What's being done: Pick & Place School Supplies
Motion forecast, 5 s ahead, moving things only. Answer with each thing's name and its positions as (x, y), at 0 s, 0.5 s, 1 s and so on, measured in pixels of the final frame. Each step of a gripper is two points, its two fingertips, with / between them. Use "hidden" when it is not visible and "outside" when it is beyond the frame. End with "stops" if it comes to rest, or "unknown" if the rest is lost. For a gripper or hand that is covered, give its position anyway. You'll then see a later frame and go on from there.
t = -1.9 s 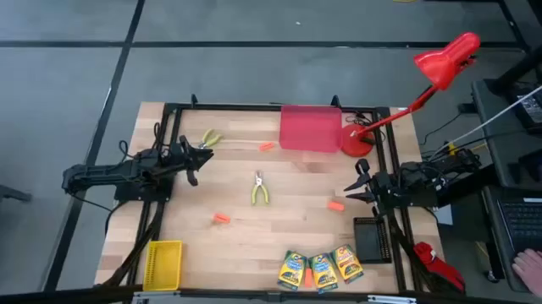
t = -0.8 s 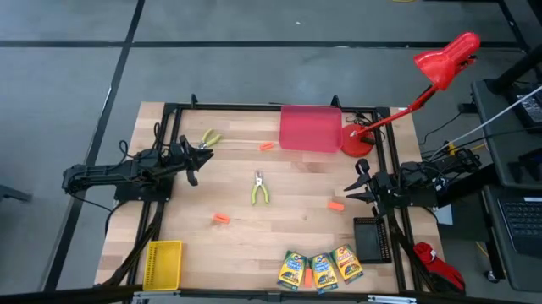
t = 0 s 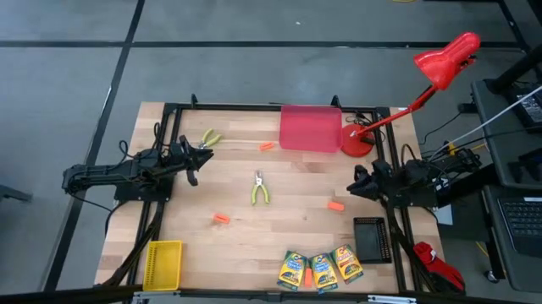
robot's left gripper: (214, 152)/(214, 154) (214, 152)/(214, 154) (212, 149)/(212, 151) (205, 154)/(203, 156) (211, 162)/(209, 163) (235, 173)/(234, 176) (237, 199)/(236, 202) (224, 212)/(222, 215) (222, 209)/(222, 212) (216, 209)/(216, 212) (208, 216)/(208, 219)
robot's right gripper: (350, 192)/(347, 189) (347, 169)/(345, 169) (350, 157)/(347, 157) (353, 156)/(350, 155) (359, 159)/(354, 158) (328, 201)/(325, 199) (323, 274)/(323, 271) (300, 291)/(301, 287) (285, 249)/(285, 243) (282, 262)/(284, 257) (294, 266)/(296, 262)

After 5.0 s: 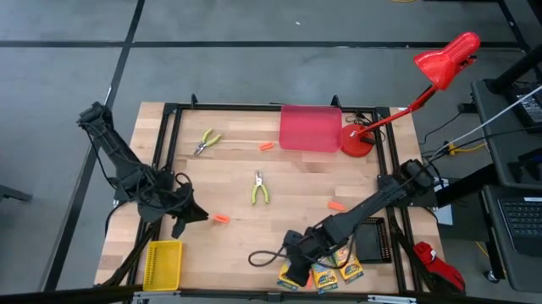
yellow crayon box: (292, 270) (292, 270) (292, 270) (292, 270) (292, 270) (292, 270) (292, 270) (292, 269) (292, 265) (292, 261) (291, 258)
robot's right gripper: (294, 266)/(296, 262) (291, 258)/(293, 255) (294, 256)/(294, 256) (298, 264)/(298, 264) (298, 260)/(298, 260) (299, 257)/(299, 257) (298, 258)/(298, 258) (297, 256)/(297, 256) (296, 251)/(296, 251) (294, 245)/(294, 245) (292, 240)/(292, 240)

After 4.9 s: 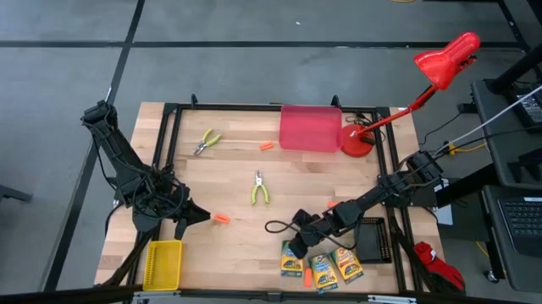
yellow crayon box: (292, 259) (288, 251) (284, 242) (281, 233) (280, 223) (284, 212) (284, 213) (284, 213) (282, 215) (278, 220) (272, 224)
robot's left gripper: (210, 216)/(210, 218) (211, 216)/(211, 218) (211, 216)/(211, 218) (215, 224)/(215, 226) (219, 231)/(219, 234) (220, 231)/(220, 233) (220, 230)/(220, 232) (224, 238)/(224, 240) (231, 242)/(230, 244) stops
robot's right gripper: (292, 241)/(292, 241) (289, 234)/(289, 234) (287, 226)/(287, 226) (285, 216)/(285, 216) (285, 207)/(285, 207) (286, 197)/(286, 197) (279, 213)/(279, 213) (289, 194)/(289, 194) (291, 191)/(291, 191) (291, 209)/(291, 209) (288, 217)/(288, 217)

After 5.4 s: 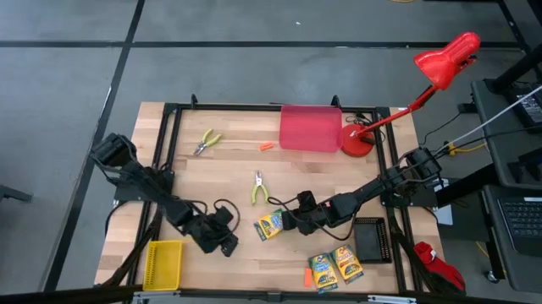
yellow crayon box: (272, 224) (272, 224) (272, 224) (275, 224) (278, 223) (279, 223) (284, 222) (288, 220) stops
robot's left gripper: (238, 239)/(238, 239) (249, 233)/(249, 233) (256, 226)/(256, 226) (262, 229)/(262, 229) (275, 226)/(275, 226) (281, 218)/(281, 218) (281, 217)/(281, 217) (278, 217)/(278, 217) (272, 219)/(272, 219) stops
robot's right gripper: (288, 217)/(288, 217) (288, 217)/(288, 217) (287, 217)/(287, 217) (289, 222)/(289, 222) (289, 222)/(289, 222) (289, 222)/(289, 222) (291, 218)/(291, 218) (300, 213)/(300, 213) (315, 222)/(315, 222) stops

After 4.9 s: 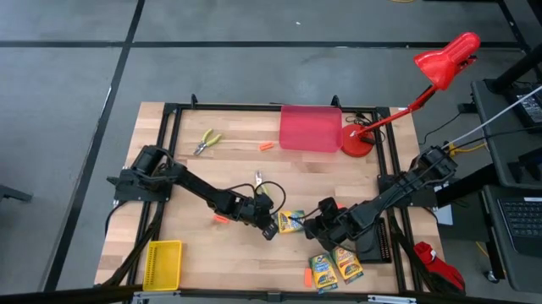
yellow crayon box: (290, 221) (288, 222) (287, 222) (286, 222) (286, 221) (286, 219) (285, 218) (290, 208) (292, 193) (297, 180) (301, 176)
robot's left gripper: (274, 221)/(274, 222) (276, 219)/(276, 219) (277, 219)/(277, 219) (277, 218)/(277, 218) (279, 218)/(279, 218) (279, 217)/(279, 217) (279, 214)/(279, 214) (283, 199)/(283, 199) (284, 189)/(284, 189) (297, 171)/(297, 171) (282, 177)/(282, 177)
robot's right gripper: (313, 221)/(313, 221) (308, 218)/(308, 218) (306, 218)/(306, 218) (304, 219)/(304, 219) (303, 218)/(303, 218) (302, 217)/(302, 217) (301, 212)/(301, 212) (301, 208)/(301, 208) (305, 187)/(305, 187) (303, 166)/(303, 166) (309, 174)/(310, 174)

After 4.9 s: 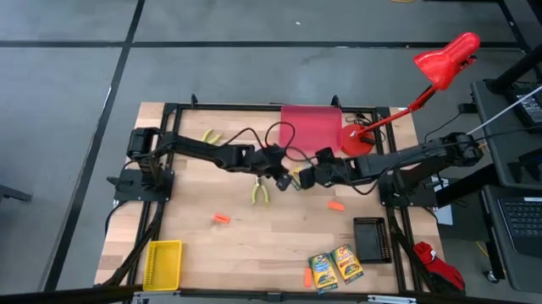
yellow crayon box: (301, 177) (302, 176) (302, 176) (301, 177) (304, 186) (307, 188) (307, 188) (307, 188) (308, 188) (311, 188) (314, 188)
robot's left gripper: (287, 173)/(287, 173) (278, 193)/(278, 193) (269, 200)/(269, 200) (266, 196)/(266, 196) (260, 192)/(260, 192) (259, 196)/(259, 196) stops
robot's right gripper: (306, 171)/(306, 171) (322, 174)/(324, 173) (313, 176)/(316, 175) (305, 179)/(305, 179) (309, 192)/(310, 192) (314, 187)/(314, 187) (317, 187)/(317, 187) (320, 189)/(320, 189) (315, 191)/(315, 191) (318, 194)/(318, 194) (324, 198)/(324, 198)

